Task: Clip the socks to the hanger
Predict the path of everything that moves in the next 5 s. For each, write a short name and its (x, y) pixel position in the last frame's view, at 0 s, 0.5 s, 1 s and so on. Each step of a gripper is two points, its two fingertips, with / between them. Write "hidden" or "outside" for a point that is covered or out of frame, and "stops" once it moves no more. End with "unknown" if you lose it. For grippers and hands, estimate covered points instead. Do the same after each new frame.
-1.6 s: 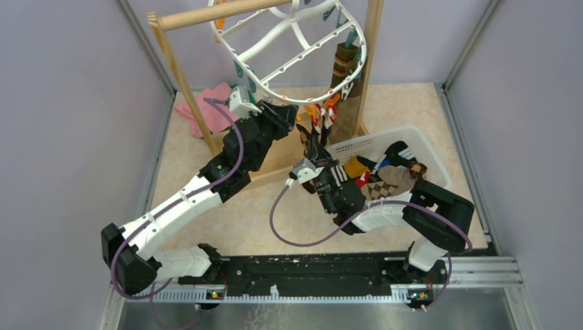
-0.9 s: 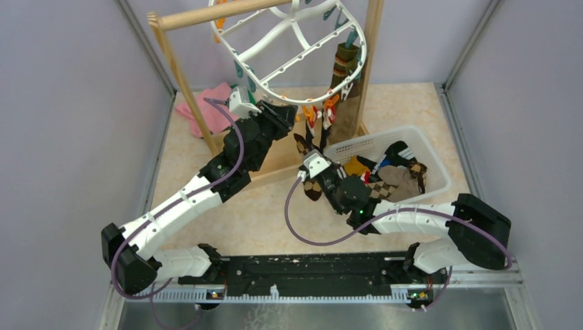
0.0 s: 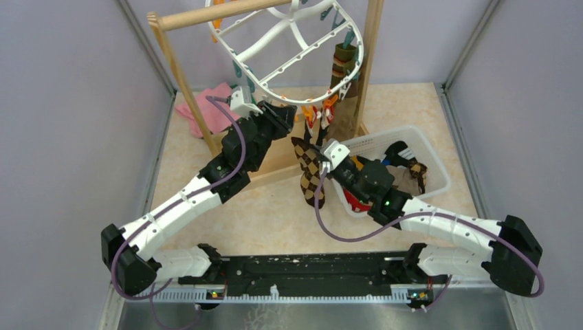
brown argyle sock: (310, 171) (305, 166) (301, 160) (303, 156) stops
robot's right gripper: (310, 146)/(311, 145) (299, 136)/(300, 135) (298, 135)/(299, 134) (300, 124)/(301, 124) stops

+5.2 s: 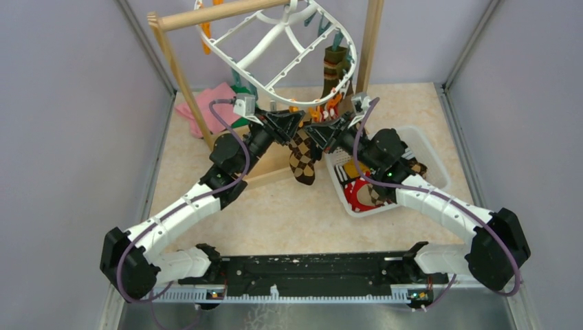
orange clothes peg: (294, 111) (297, 111) (298, 112) (298, 112) (298, 112) (298, 112) (298, 112) (300, 113) (304, 113) (308, 112) (310, 113)
robot's left gripper: (298, 110)/(303, 112) (301, 109)/(306, 112) (302, 110)/(307, 113) (303, 110)/(307, 113) (302, 110)/(306, 113) (302, 110)/(307, 113) (303, 110)/(307, 114) (304, 114)/(314, 123) (301, 119)/(316, 134) (282, 128)/(300, 144) (284, 144)/(301, 162)
robot's right gripper: (304, 125)/(305, 124) (308, 125)/(309, 125) (307, 129)/(307, 129) (308, 126)/(309, 126) (307, 128)/(308, 128) (309, 126)/(309, 126) (308, 124)/(309, 124) (309, 124)/(310, 123) (311, 122)/(312, 122) (319, 119)/(319, 119) (323, 119)/(323, 119)

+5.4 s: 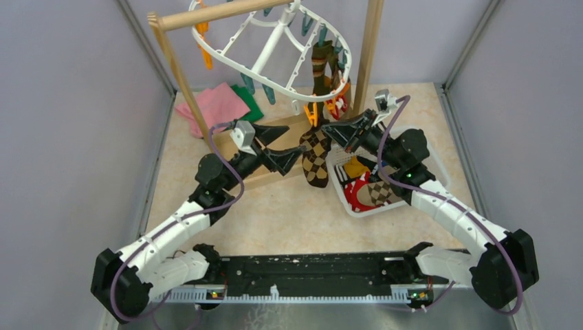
robot's left gripper: (289, 128)/(305, 146) (293, 117)/(307, 124) (294, 115)/(308, 118) (298, 113)/(316, 117) (300, 109)/(318, 112) (303, 104)/(318, 106) (303, 103)/(318, 105) (308, 104)/(314, 104) stops

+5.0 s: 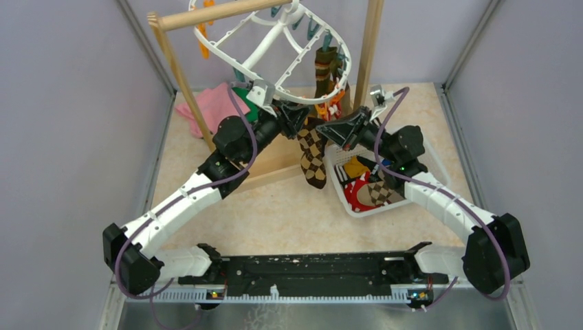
brown argyle sock: (313, 153) (314, 156) (317, 155) (318, 155) (323, 146) (316, 146) (315, 137) (312, 140) (309, 141) stops
robot's left gripper: (306, 103)/(311, 106) (307, 102)/(312, 106) (307, 103)/(313, 107) (301, 103)/(320, 116) (281, 135)/(301, 153) (280, 156)/(299, 174) (283, 168)/(300, 184) (280, 174)/(297, 184) (276, 172)/(294, 178) (279, 172)/(294, 174) (279, 171)/(293, 173)
robot's right gripper: (317, 124)/(317, 124) (317, 124)/(317, 123) (317, 123)/(318, 123) (318, 123)/(318, 122) (330, 114)/(331, 113) (335, 115)/(345, 110) (347, 153)/(369, 141) (356, 154)/(381, 153) (369, 159)/(394, 162) (393, 152)/(417, 159) (404, 165)/(424, 168)

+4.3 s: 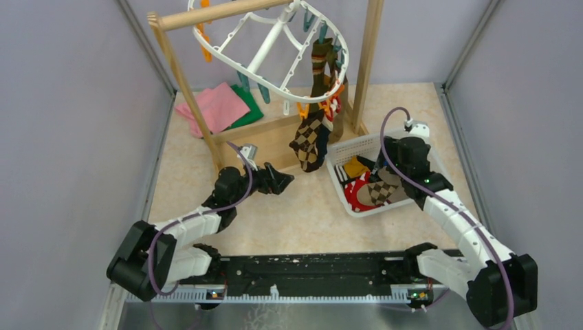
brown argyle sock: (394, 185) (394, 185) (394, 185) (389, 184) (378, 183) (367, 182) (357, 180) (346, 179) (335, 178) (325, 176) (314, 175)
robot's left gripper: (277, 173)/(293, 176) (279, 171)/(293, 173) (279, 171)/(293, 173) (278, 169)/(293, 171) (291, 167)/(299, 177) (300, 179)/(306, 205) (303, 176)/(309, 193) (307, 178)/(307, 178) (302, 174)/(302, 174) (293, 164)/(293, 164) (297, 165)/(297, 165)
robot's right gripper: (381, 156)/(406, 161) (399, 155)/(420, 160) (407, 170)/(424, 172) (422, 160)/(424, 160) (388, 136)/(389, 136) (340, 161)/(340, 160) (323, 173)/(324, 172) (322, 174)/(324, 169) (322, 177)/(326, 167) (309, 206)/(316, 182) (295, 195)/(304, 176)

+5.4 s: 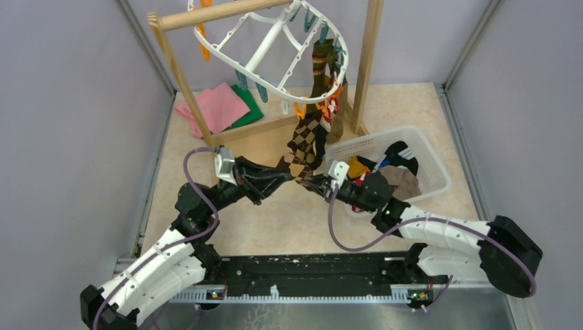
brown argyle sock: (306, 174) (332, 188) (322, 200) (315, 209) (310, 218) (309, 220) (310, 218) (307, 216) (302, 213) (297, 211) (292, 208)
robot's left gripper: (289, 170)/(290, 173) (289, 191)/(291, 208) (288, 168)/(298, 177) (295, 186)/(298, 183) (306, 194)/(307, 193) (305, 188)/(305, 188) (296, 205)/(300, 198) (303, 202)/(304, 195) (304, 195)/(304, 195) (298, 190)/(298, 190) (284, 188)/(284, 188)
robot's right gripper: (302, 178)/(302, 178) (320, 180)/(320, 179) (314, 194)/(314, 193) (309, 197)/(309, 196) (302, 205)/(302, 204) (303, 206)/(303, 205) (305, 203)/(305, 202) (298, 207)/(298, 206) (299, 213)/(298, 208) (305, 216)/(306, 198) (301, 204)/(309, 182)

